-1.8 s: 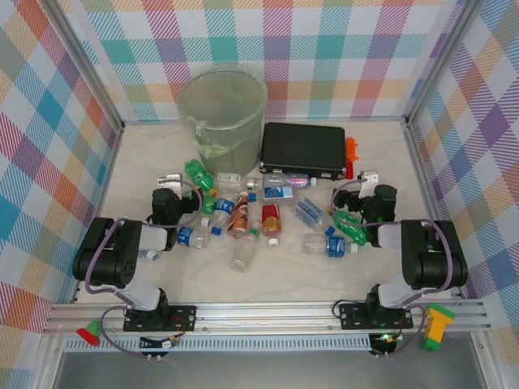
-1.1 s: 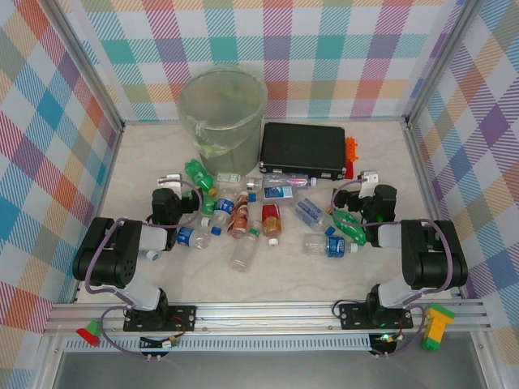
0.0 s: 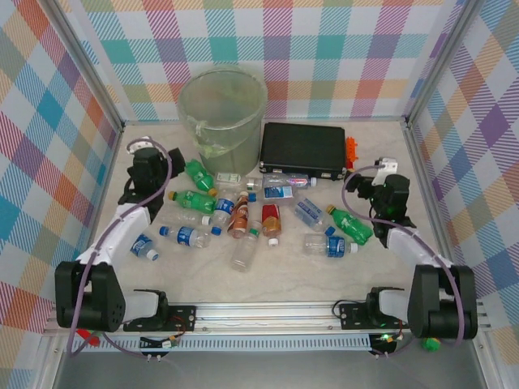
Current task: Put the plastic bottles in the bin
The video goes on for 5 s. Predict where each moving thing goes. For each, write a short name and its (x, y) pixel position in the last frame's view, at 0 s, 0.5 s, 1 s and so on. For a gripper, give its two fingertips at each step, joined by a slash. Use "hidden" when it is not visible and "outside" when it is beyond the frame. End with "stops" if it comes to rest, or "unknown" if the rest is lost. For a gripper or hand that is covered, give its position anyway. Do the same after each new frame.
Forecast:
small water bottle with blue label and white cap: (138, 243) (138, 243) (138, 243) (138, 243) (138, 243) (139, 241) (146, 213) (153, 180) (171, 148) (193, 108) (212, 94)
robot's left gripper: (143, 165)/(171, 154) (145, 192)/(169, 172) (159, 229)/(180, 206) (133, 243)/(152, 220) (119, 249)/(137, 228) (124, 249)/(139, 232) (126, 241)/(137, 228) (126, 192)/(138, 177) (156, 142)/(169, 128) (172, 101)/(181, 86) (199, 80)/(205, 65)
robot's right gripper: (352, 171)/(380, 173) (360, 151)/(383, 165) (343, 148)/(367, 158) (322, 155)/(349, 158) (318, 157)/(345, 157) (313, 156)/(339, 155) (302, 157)/(328, 156) (279, 151)/(305, 148) (270, 148)/(295, 143) (272, 146)/(297, 141) (278, 145)/(304, 139)

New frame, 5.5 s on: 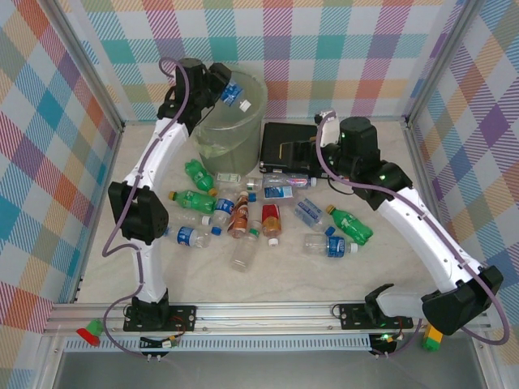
robot's left gripper: (218, 86)/(226, 72) (216, 92)/(227, 76) (210, 93)/(225, 72) (194, 100)/(219, 82) (160, 161)/(193, 150) (165, 205)/(196, 197) (161, 206)/(193, 200) stops
robot's right gripper: (282, 147)/(309, 141) (283, 148)/(310, 142) (283, 148)/(310, 142) (281, 149)/(307, 144) (284, 150)/(312, 152) (306, 191)/(334, 202) (335, 241)/(350, 260) (333, 238)/(344, 261) (329, 234)/(339, 256) (330, 244)/(338, 262) (341, 234)/(349, 251)

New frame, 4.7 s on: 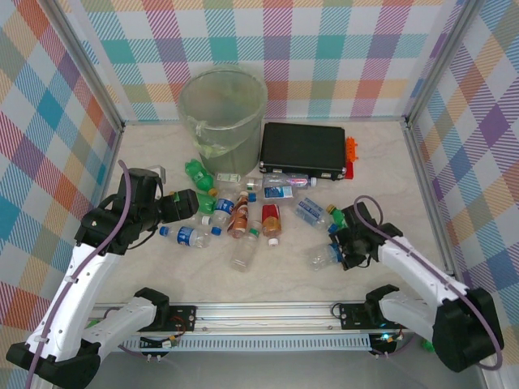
clear bottle with blue label and white cap: (330, 254) (332, 225) (309, 165) (275, 94) (257, 87) (245, 100) (244, 115) hidden hidden hidden hidden
robot's left gripper: (159, 206)/(191, 199) (162, 206)/(194, 199) (163, 202)/(194, 195) (159, 191)/(191, 180) (166, 183)/(195, 170) (171, 183)/(200, 172) (175, 179)/(204, 168) (177, 173)/(206, 163) (189, 174)/(217, 167) (197, 173)/(224, 168) (193, 176)/(220, 171)
robot's right gripper: (334, 243)/(341, 260) (341, 209)/(350, 225) (305, 135)/(319, 147) (272, 73)/(287, 83) (254, 63)/(267, 72) (241, 75)/(256, 81) (234, 75)/(260, 81) (240, 81)/(268, 86) (273, 126)/(304, 129) (289, 182)/(318, 175) (289, 209)/(313, 200)

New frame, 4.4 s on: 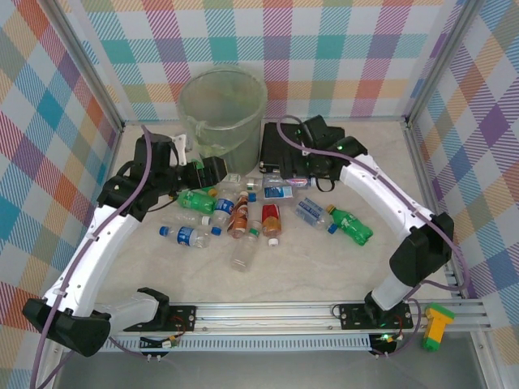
clear bottle with blue cap: (313, 214) (313, 215) (312, 216) (312, 218) (307, 224) (307, 215) (289, 151) (266, 109) (243, 90) (237, 98) (233, 130)
robot's left gripper: (197, 173)/(224, 168) (194, 175)/(221, 170) (191, 176)/(218, 171) (191, 177)/(218, 172) (190, 178)/(218, 174) (190, 178)/(217, 173) (179, 174)/(208, 167) (159, 167)/(190, 156) (144, 170)/(177, 158) (140, 172)/(173, 159) (140, 172)/(174, 160)
robot's right gripper: (287, 169)/(317, 165) (289, 208)/(313, 199) (291, 212)/(313, 202) (292, 213)/(308, 206) (291, 218)/(305, 212) (292, 208)/(307, 204) (280, 142)/(297, 141) (255, 77)/(270, 78) (237, 66)/(251, 68) (230, 72)/(244, 73) (225, 77)/(251, 78)

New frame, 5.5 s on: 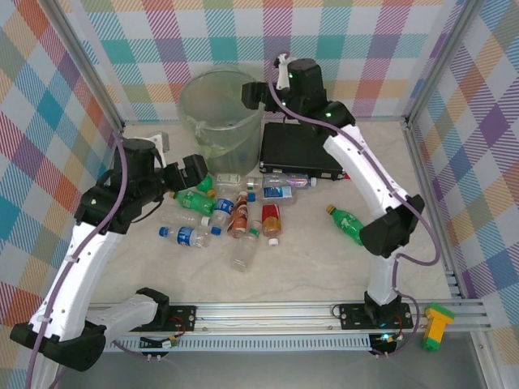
green bottle with yellow cap: (351, 225) (351, 225) (351, 225) (351, 224) (351, 222) (350, 220) (350, 221) (349, 221) (350, 220) (350, 222) (342, 211)
robot's left gripper: (171, 172)/(201, 164) (197, 169)/(224, 164) (213, 173)/(238, 170) (212, 174)/(237, 173) (209, 176)/(235, 174) (205, 179)/(232, 177) (204, 179)/(231, 177) (201, 180)/(228, 178) stops
robot's right gripper: (245, 91)/(274, 90) (278, 131)/(309, 130) (318, 182)/(349, 181) (324, 212)/(350, 209) (321, 216)/(340, 208) (323, 213)/(339, 206) (322, 214)/(338, 203) (321, 215)/(334, 204) (323, 215)/(335, 204) (331, 214)/(342, 203) (330, 208)/(336, 201)

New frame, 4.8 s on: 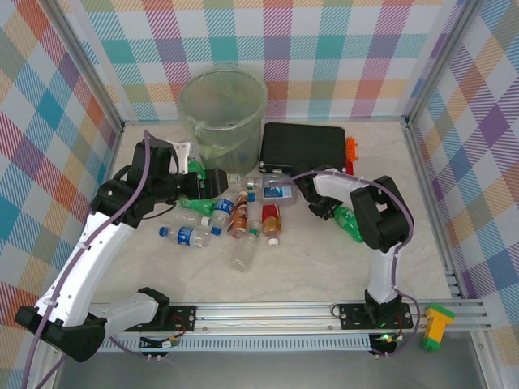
green bottle with yellow cap: (349, 223) (328, 187) (306, 151) (281, 123) (242, 93) (233, 85) (236, 87) hidden hidden hidden hidden
robot's left gripper: (198, 182)/(226, 180) (197, 181)/(225, 180) (185, 172)/(216, 169) (164, 165)/(198, 159) (162, 168)/(195, 161) (146, 175)/(180, 165) (142, 178)/(176, 168) (152, 181)/(185, 171) (171, 187)/(201, 177) (180, 200)/(209, 190) (183, 214)/(212, 204)
robot's right gripper: (332, 212)/(340, 204) (329, 203)/(336, 197) (311, 139)/(321, 135) (267, 84)/(278, 81) (234, 52)/(244, 50) (227, 58)/(236, 56) (222, 60)/(252, 54) (224, 63)/(257, 56) (246, 102)/(279, 95) (267, 160)/(297, 157) (278, 217)/(299, 217)

